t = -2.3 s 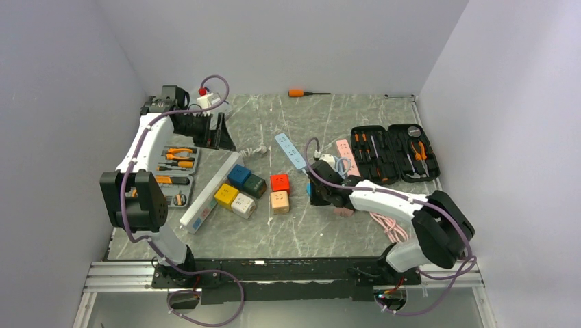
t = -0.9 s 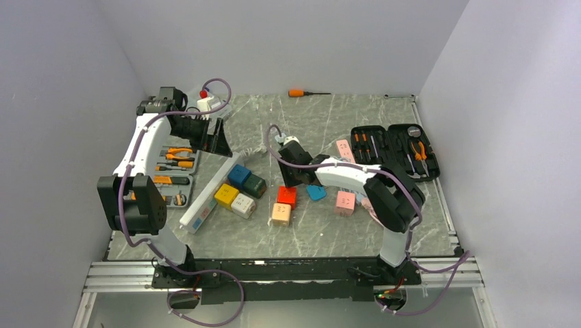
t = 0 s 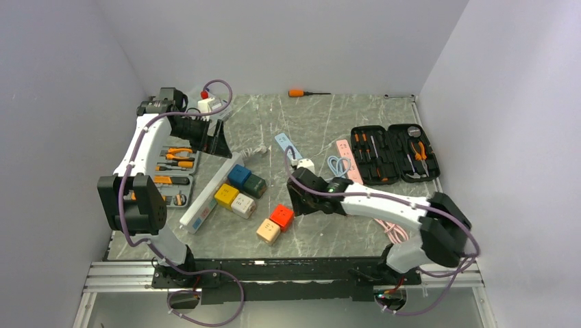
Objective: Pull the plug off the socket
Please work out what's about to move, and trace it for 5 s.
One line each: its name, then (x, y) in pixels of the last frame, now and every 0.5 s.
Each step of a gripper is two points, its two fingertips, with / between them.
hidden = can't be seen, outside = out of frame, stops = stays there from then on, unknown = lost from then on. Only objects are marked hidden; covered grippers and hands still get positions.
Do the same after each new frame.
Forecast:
red cube socket: (282, 217) hidden hidden hidden hidden (259, 218) (259, 218) (259, 218) (260, 222) stops
tan cube socket: (269, 231) (268, 232) (267, 233) (268, 234) hidden (242, 227) stops
robot's left gripper: (217, 151)/(232, 156) (223, 156)/(236, 162) (223, 156)/(236, 163) (223, 158)/(236, 167) (222, 157)/(235, 166) (221, 157)/(234, 167) (220, 157)/(233, 167) (217, 156)/(230, 166) (216, 154)/(229, 165) (215, 159)/(227, 172) (221, 170)/(231, 187)
robot's right gripper: (294, 209)/(306, 205) (294, 224)/(317, 212) (284, 233)/(301, 209) (284, 230)/(294, 204) (261, 226)/(270, 201) (256, 225)/(264, 201) (251, 210)/(255, 186) (255, 221)/(253, 197) (266, 237)/(264, 213) (252, 234)/(255, 210) (251, 224)/(254, 213)

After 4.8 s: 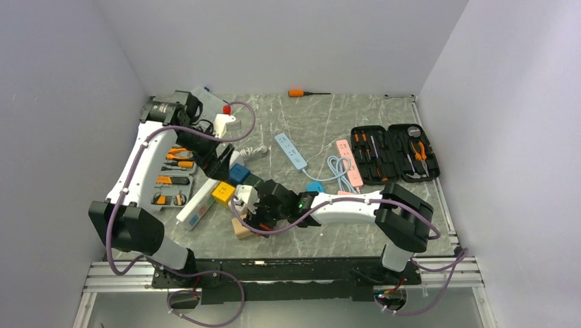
red cube socket: (261, 226) (261, 226) (261, 226) (262, 227) (266, 224) (283, 202) (278, 194) (276, 197) (287, 202) (301, 211) (315, 214)
tan cube socket: (242, 227) (242, 226) (242, 226) (244, 225) (249, 217) (267, 190) (262, 182) (264, 185) (266, 181) (264, 170) (267, 169)
robot's left gripper: (219, 164)/(230, 180) (221, 176)/(230, 193) (223, 169)/(230, 188) (222, 168)/(230, 188) (224, 169)/(229, 192) (239, 160)/(237, 193) (262, 172)/(253, 194) (269, 172)/(260, 186) (277, 172)/(269, 185) (266, 160)/(259, 174) (268, 163)/(259, 176)
robot's right gripper: (251, 230)/(257, 210) (251, 224)/(254, 213) (257, 237)/(260, 214) (261, 241)/(263, 223) (266, 237)/(270, 219) (280, 212)/(288, 197) (274, 205)/(280, 191) (273, 207)/(279, 194) (281, 207)/(289, 195) (297, 219)/(307, 209) (309, 218)/(323, 212)

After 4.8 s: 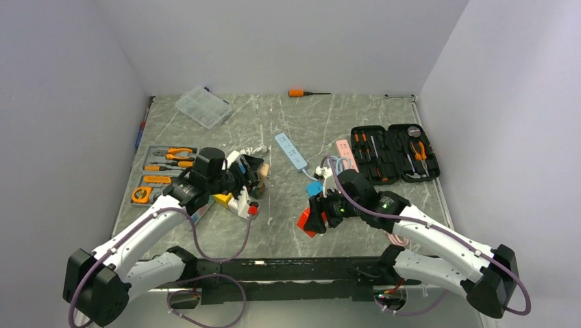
red cube socket: (310, 221) (321, 206) (324, 207) stops
tan cube socket: (261, 170) (274, 168) hidden hidden hidden hidden hidden hidden (312, 185) stops
robot's left gripper: (263, 162)/(255, 175) (279, 156)/(270, 170) (287, 166)/(279, 181) (307, 171)/(300, 187) (340, 173)/(331, 189) (300, 172)/(296, 187) (321, 161)/(319, 177) (317, 171)/(317, 193) (267, 117)/(278, 138) (192, 169)/(210, 178) (194, 188)/(208, 200)
robot's right gripper: (305, 226)/(316, 218) (314, 207)/(330, 203) (318, 205)/(337, 202) (322, 174)/(350, 175) (355, 174)/(384, 184) (361, 177)/(389, 189) (363, 165)/(392, 176) (364, 159)/(394, 169) (343, 152)/(374, 157) (283, 140)/(309, 137) (252, 170)/(278, 162)

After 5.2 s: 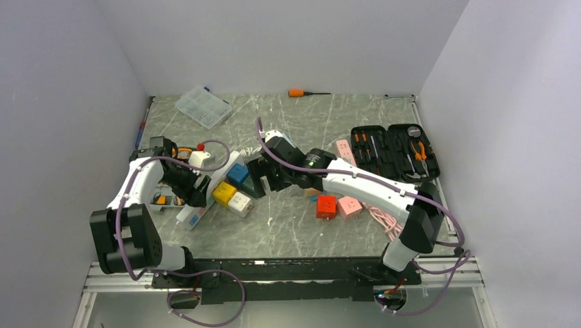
yellow cube socket: (224, 193) (224, 193) (224, 191) (228, 180) (229, 184) (229, 185) (230, 184) (231, 183) (231, 183) (244, 203) (247, 207)
white cube socket: (240, 204) (239, 205) (238, 206) (240, 195) (242, 199) (243, 199) (243, 198) (243, 197) (243, 197) (259, 215) (263, 219)
blue cube socket: (238, 175) (238, 175) (239, 175) (243, 165) hidden hidden hidden hidden hidden (243, 163) (244, 162)
long white power strip: (210, 190) (210, 189) (210, 186) (212, 171) (212, 174) (213, 174) (213, 173) (213, 172) (213, 172) (212, 166) (212, 166)
robot's left gripper: (193, 193)/(206, 205) (197, 203)/(202, 207) (196, 198)/(201, 202) (204, 178)/(210, 183) (204, 181)/(210, 185) (203, 178)/(209, 183) (203, 178)/(209, 182) (204, 177)/(210, 181) (202, 176)/(208, 180) (200, 168)/(206, 173) (202, 169)/(208, 174)
robot's right gripper: (256, 189)/(282, 178) (244, 183)/(269, 170) (249, 184)/(272, 171) (233, 181)/(254, 168) (227, 189)/(244, 177) (224, 191)/(241, 179) (220, 181)/(232, 174) (218, 188)/(234, 178) (220, 186)/(232, 178) (239, 209)/(250, 200) (242, 219)/(257, 204)

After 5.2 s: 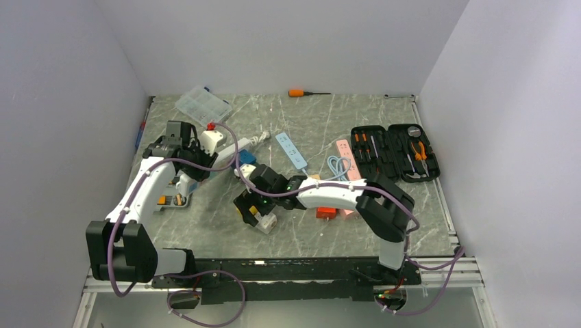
blue cube socket: (244, 162) (246, 166) (246, 168) (247, 168) (249, 168) (252, 171) (262, 179) (268, 179) stops
dark green cube socket: hidden (258, 181) (258, 181) (260, 180) (261, 180) (265, 184) (274, 191) (281, 192) (282, 191) (282, 190) hidden
long white power strip: (212, 166) (214, 169) (214, 171) (215, 172) (215, 172) (214, 171) (203, 162) (210, 161) (218, 160) (225, 159) (225, 159)
robot's left gripper: (202, 171)/(209, 176) (203, 175)/(209, 180) (203, 177)/(209, 181) (205, 178)/(211, 183) (206, 178)/(212, 182) (207, 177)/(213, 182) (192, 168)/(199, 172) (200, 169)/(208, 172) (210, 172)/(217, 176) (212, 169)/(228, 178) (212, 139)/(231, 152)
robot's right gripper: (244, 221)/(261, 203) (262, 209)/(279, 191) (255, 175)/(274, 163) (241, 170)/(258, 158) (238, 178)/(252, 168) (243, 178)/(254, 170) (253, 188)/(265, 179) (261, 189)/(273, 180) (259, 182)/(277, 167) (263, 172)/(284, 158) (300, 202)/(308, 199)

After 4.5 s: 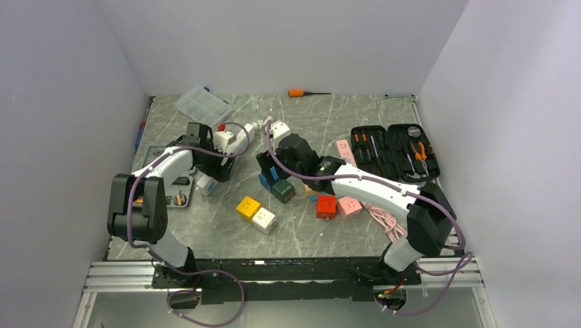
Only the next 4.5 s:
white cube socket: (264, 220) (264, 220) (264, 220) (256, 226) (244, 233) (241, 234) stops
robot's left gripper: (212, 169)/(229, 178) (212, 139)/(231, 152) (198, 146)/(216, 159) (194, 148)/(212, 161) (190, 145)/(209, 160) (189, 146)/(209, 161) (174, 148)/(196, 159) (175, 149)/(196, 158) (176, 149)/(197, 158) (169, 151)/(191, 159)
robot's right gripper: (263, 172)/(284, 159) (300, 202)/(308, 199) (280, 196)/(281, 196) (268, 207)/(268, 206) (257, 222)/(258, 221) (246, 225)/(247, 224) (233, 190)/(233, 189) (249, 202)/(249, 201) (265, 208)/(266, 208) (215, 194)/(222, 185)

